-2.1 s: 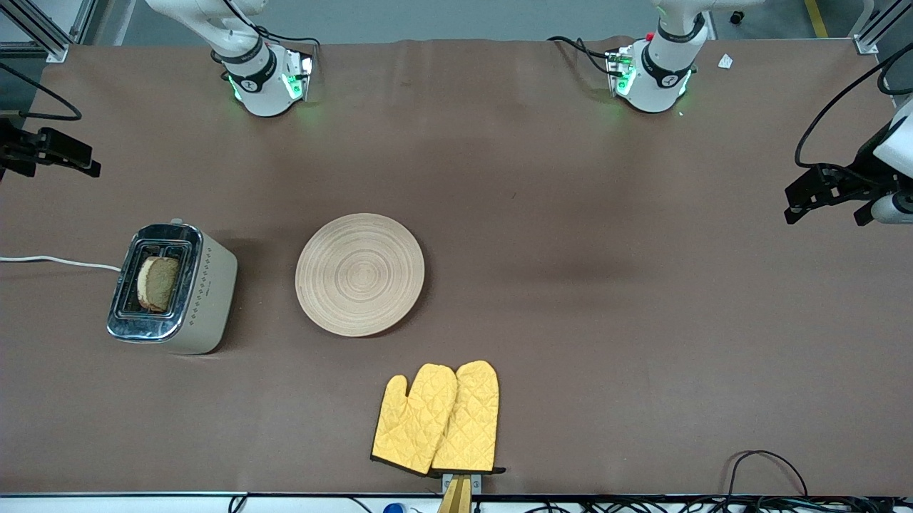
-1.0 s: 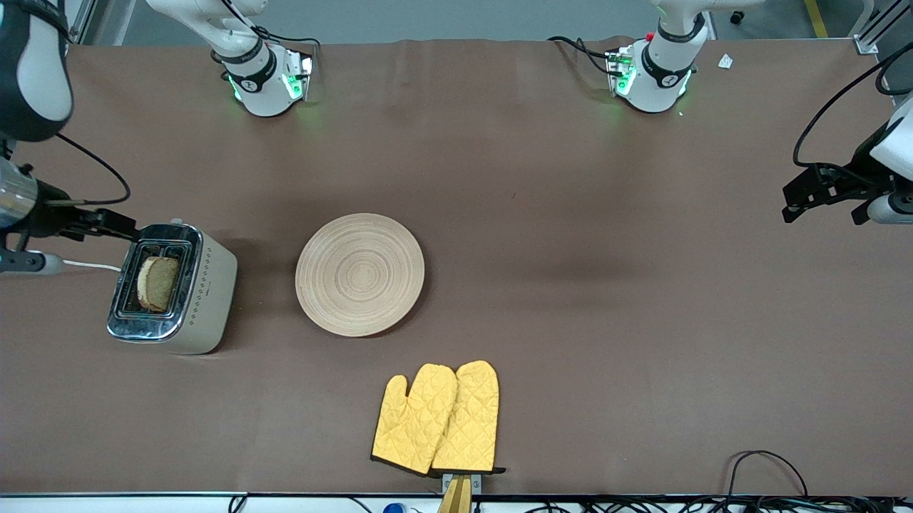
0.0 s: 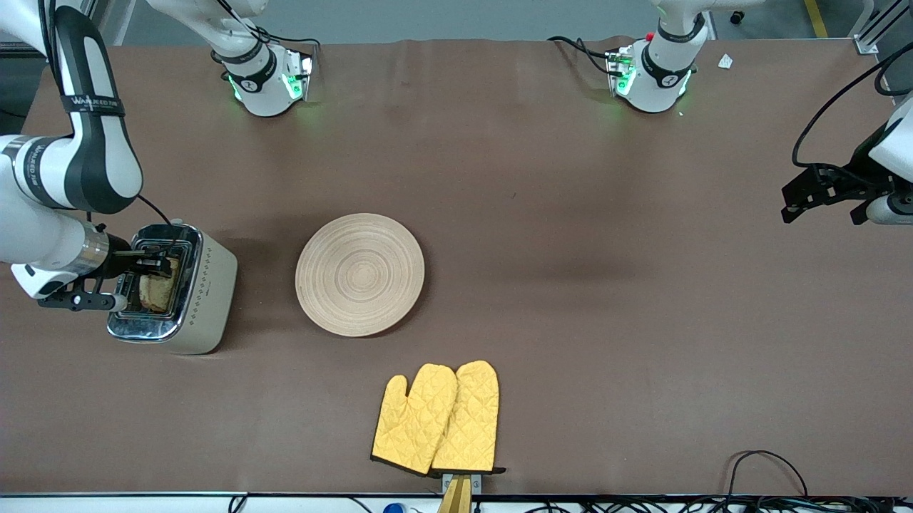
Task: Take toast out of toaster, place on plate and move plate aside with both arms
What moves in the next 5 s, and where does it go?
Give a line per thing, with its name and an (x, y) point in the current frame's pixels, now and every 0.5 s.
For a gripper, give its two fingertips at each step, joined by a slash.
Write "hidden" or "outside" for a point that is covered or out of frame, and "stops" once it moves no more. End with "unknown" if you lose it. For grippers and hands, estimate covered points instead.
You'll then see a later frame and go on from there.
slice of toast: (161, 285) (152, 278) (173, 263) (285, 270) (366, 271) (355, 272) (333, 269) (317, 262) stops
robot's left gripper: (787, 218)/(852, 220) (787, 218)/(852, 220) (787, 218)/(852, 220) (787, 218)/(851, 220) (785, 216)/(849, 217) (786, 220)/(849, 221) (762, 217)/(825, 221) (756, 216)/(817, 220) (756, 217)/(816, 220) (710, 216)/(762, 222) (566, 244)/(608, 249)
robot's right gripper: (148, 273)/(167, 274) (125, 269)/(131, 269) (151, 241)/(156, 241) (269, 261)/(273, 262) (359, 258)/(362, 259) (342, 266)/(346, 266) (314, 253)/(316, 253) (287, 251)/(302, 253) (281, 250)/(306, 253) (285, 250)/(314, 253) (186, 230)/(223, 230)

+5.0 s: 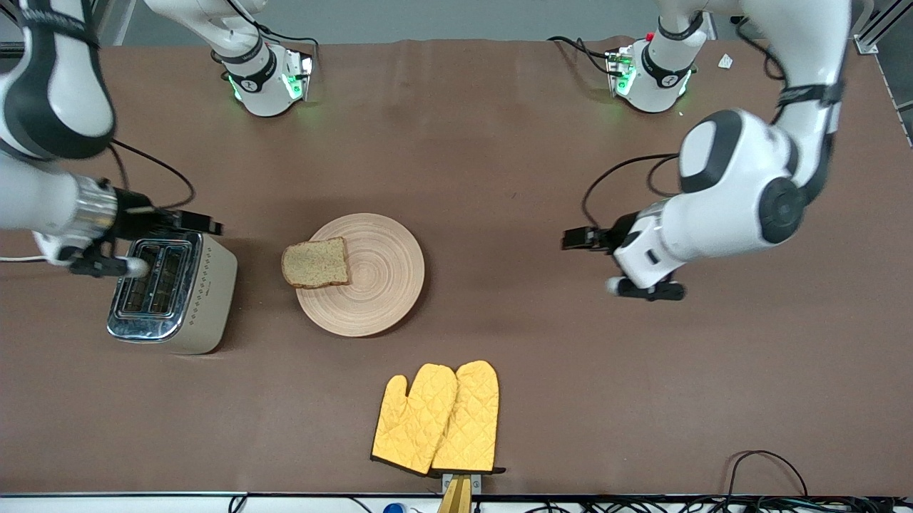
slice of toast: (317, 262) (317, 262) (317, 262) (316, 262) (310, 267) (317, 276) (342, 283) (442, 286) (558, 289) (610, 283) (617, 282)
round wooden plate: (359, 274) (359, 274) (359, 274) (358, 274) (353, 274) (363, 279) (392, 286) (492, 292) (609, 298) (658, 290) (663, 288)
robot's left gripper: (564, 245)/(605, 249) (479, 279)/(511, 279) (416, 287)/(446, 287) (396, 281)/(425, 283) (399, 279)/(411, 281) (400, 287)/(403, 287) (439, 302)/(442, 302) (566, 314)/(568, 315) (682, 317)/(683, 318) (720, 304)/(720, 306) (722, 301)/(723, 302)
robot's right gripper: (183, 229)/(220, 229) (50, 188)/(105, 182) (36, 171)/(94, 166) (45, 170)/(102, 168) (30, 167)/(90, 166) (38, 162)/(98, 160) (42, 163)/(102, 160) stops

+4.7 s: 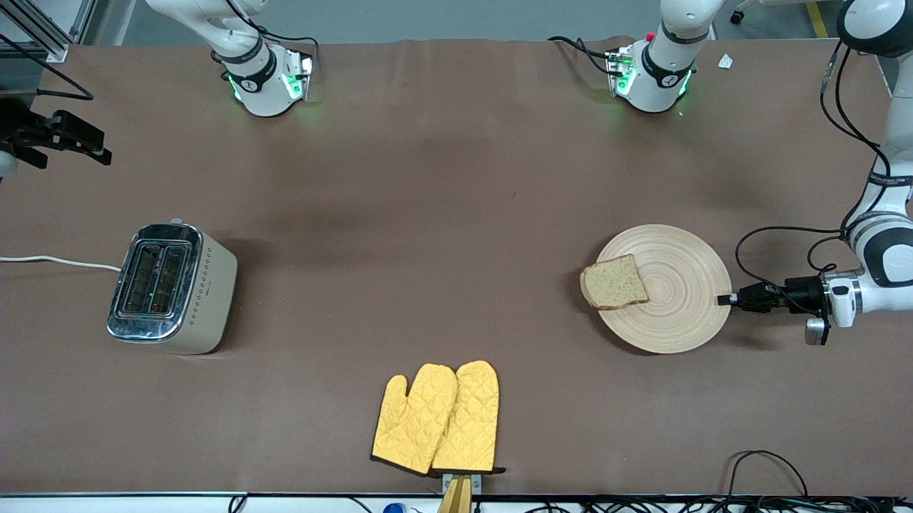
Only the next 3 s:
robot's left gripper: (722, 302)/(722, 303) (725, 302)/(725, 304) (765, 301)/(776, 312) (759, 289)/(796, 307) (786, 254)/(839, 274) (795, 225)/(860, 236) (796, 198)/(862, 202)
robot's right gripper: (48, 163)/(108, 159) (48, 163)/(108, 159) (47, 163)/(107, 159) (41, 162)/(101, 160) (35, 164)/(94, 163) (26, 163)/(87, 162) (20, 162)/(81, 161)

